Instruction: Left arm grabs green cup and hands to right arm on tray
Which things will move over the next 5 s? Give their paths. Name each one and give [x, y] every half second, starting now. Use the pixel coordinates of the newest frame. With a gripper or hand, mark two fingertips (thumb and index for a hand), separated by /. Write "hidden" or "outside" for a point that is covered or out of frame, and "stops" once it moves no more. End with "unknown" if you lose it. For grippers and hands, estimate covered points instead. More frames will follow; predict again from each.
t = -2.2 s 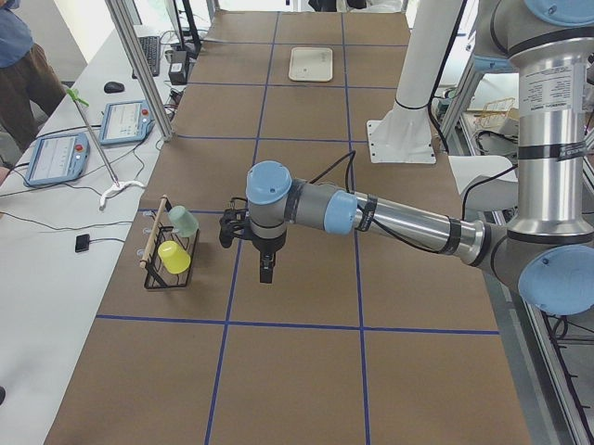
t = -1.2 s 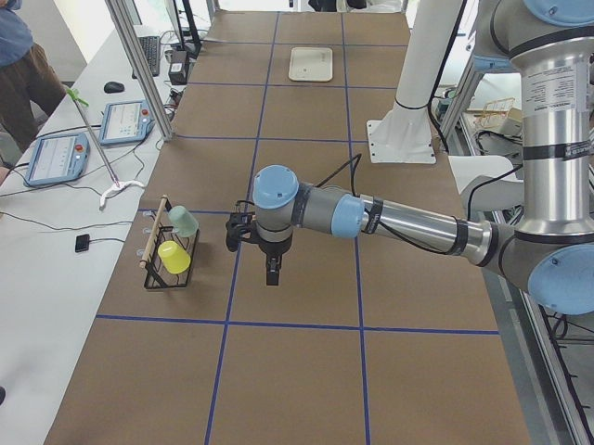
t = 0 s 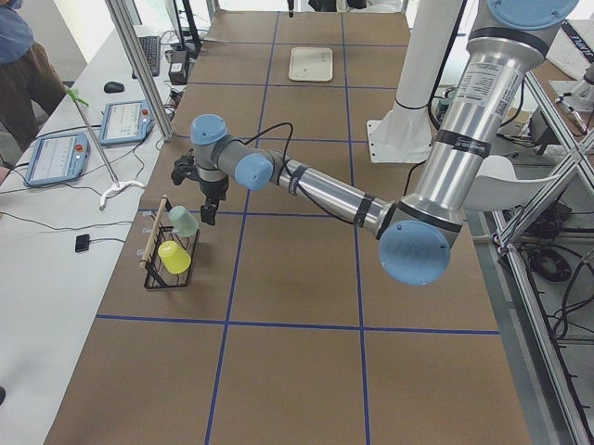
pale green cup: [183, 221] [183, 221] [183, 221] [183, 221] [183, 222] [184, 222] [184, 222] [189, 215] [202, 196] [216, 177] [237, 144]
black wire rack with wooden handle: [170, 247] [170, 247] [170, 247] [170, 247] [170, 247] [170, 247] [170, 247] [172, 246] [177, 244] [182, 242] [184, 241]
yellow cup: [174, 257] [174, 257] [174, 257] [174, 257] [174, 257] [174, 257] [174, 257] [175, 256] [179, 255] [183, 253] [185, 252]
robot's left gripper: [213, 224]/[223, 202] [199, 216]/[209, 195] [193, 218]/[201, 197] [191, 222]/[197, 201] [183, 225]/[189, 205] [180, 225]/[186, 205] [179, 224]/[185, 207] [178, 219]/[183, 205] [193, 212]/[198, 197] [212, 186]/[215, 171] [235, 151]/[234, 134]
robot's right gripper: [291, 21]/[290, 13] [293, 26]/[291, 19] [294, 28]/[291, 21] [294, 29]/[292, 22] [294, 29]/[292, 22] [294, 30]/[292, 23] [294, 30]/[292, 23] [295, 30]/[292, 23] [295, 32]/[293, 25] [295, 33]/[292, 26] [290, 39]/[287, 33]

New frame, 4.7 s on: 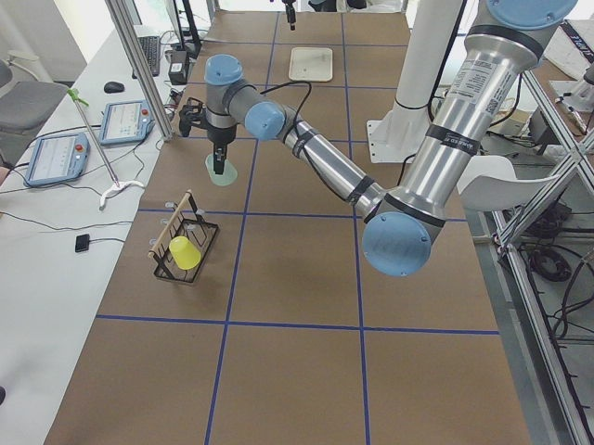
pale green cup: [221, 170] [249, 126] hidden hidden hidden hidden [285, 58] [294, 57] [301, 55] [304, 53] [307, 51]
robot's left gripper: [219, 172]/[221, 157] [249, 132]/[245, 116] [276, 101]/[268, 85] [282, 80]/[272, 64] [284, 76]/[272, 62] [286, 80]/[271, 69] [294, 68]/[279, 58] [302, 68]/[287, 57] [308, 68]/[293, 57] [311, 65]/[295, 55] [312, 64]/[297, 54]
robot's right gripper: [293, 34]/[290, 27] [287, 47]/[285, 42] [283, 65]/[286, 65] [294, 69]/[299, 79] [299, 61]/[305, 76] [302, 54]/[310, 73] [308, 55]/[316, 75] [309, 53]/[317, 73] [308, 51]/[316, 72] stops

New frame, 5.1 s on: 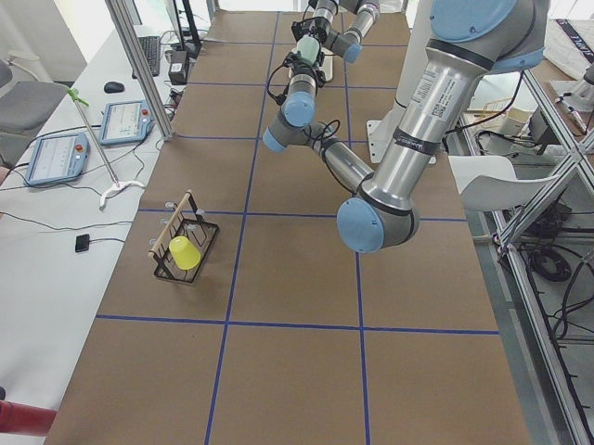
pale green cup: [308, 50] [309, 49] [311, 48] [312, 46] [311, 43] [311, 40] [294, 47] [280, 54] [290, 53] [300, 52] [307, 52]
robot's left gripper: [313, 64]/[298, 54] [315, 60]/[300, 50] [315, 58]/[300, 49] [318, 59]/[303, 50] [322, 61]/[302, 48] [321, 63]/[298, 48] [301, 69]/[281, 50] [288, 78]/[271, 55] [286, 89]/[271, 65] [284, 97]/[270, 73] [286, 97]/[272, 72]
robot's right gripper: [305, 50]/[313, 71] [306, 50]/[313, 70] [310, 52]/[314, 63] [311, 52]/[314, 62] [312, 54]/[313, 57] [312, 53]/[313, 54] [298, 64]/[298, 65] [278, 60]/[278, 60] [287, 44]/[287, 45] [306, 49]/[306, 49] [308, 52]/[308, 51]

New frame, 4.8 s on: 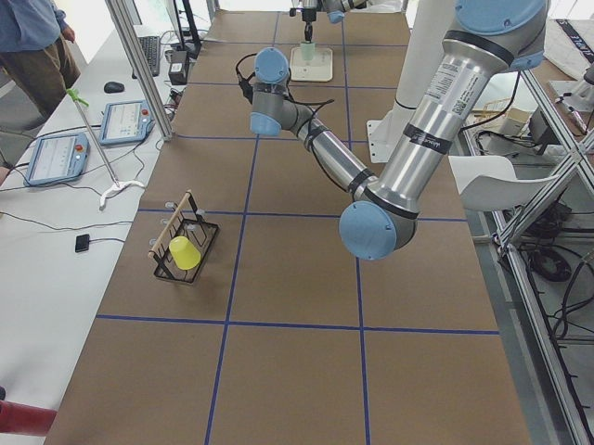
human hand on the right: [68, 39]/[72, 43] [76, 38]/[81, 42] [79, 39]/[85, 43] [79, 39]/[85, 44] [78, 39]/[83, 44] [77, 39]/[82, 44] [76, 39]/[81, 44] [75, 40]/[79, 44] [69, 40]/[73, 44] [59, 39]/[63, 43] outside
robot's left gripper: [285, 97]/[272, 73] [287, 96]/[273, 72] [288, 93]/[274, 69] [290, 91]/[276, 66] [290, 91]/[276, 66] [285, 101]/[271, 77] [270, 147]/[261, 122] [253, 209]/[253, 181] [258, 262]/[264, 234] [271, 285]/[279, 256] [281, 291]/[286, 260]
robot's right gripper: [308, 52]/[308, 52] [307, 52]/[308, 52] [310, 54]/[310, 54] [312, 54]/[312, 53] [313, 51]/[315, 46] [309, 41]/[311, 36] [299, 26]/[299, 20] [291, 15]/[291, 9] stops

